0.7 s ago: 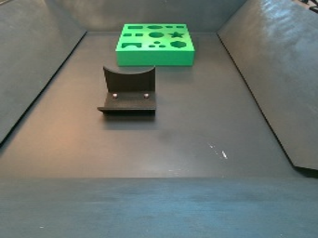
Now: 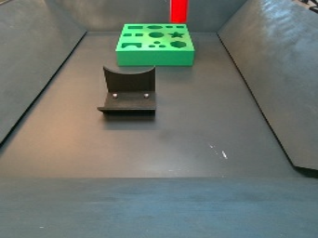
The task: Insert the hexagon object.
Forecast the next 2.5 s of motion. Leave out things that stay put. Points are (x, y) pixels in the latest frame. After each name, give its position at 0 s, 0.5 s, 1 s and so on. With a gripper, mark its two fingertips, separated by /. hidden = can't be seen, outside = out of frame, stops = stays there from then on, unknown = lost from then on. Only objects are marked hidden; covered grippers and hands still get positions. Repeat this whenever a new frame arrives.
red hexagonal peg: (179, 2) (179, 20) (182, 26) (183, 28) (177, 32) (180, 42)
robot gripper: outside (170, 13)/(189, 13) (173, 20)/(192, 20) (174, 22)/(194, 22) (168, 27)/(187, 27) (171, 37)/(189, 36)

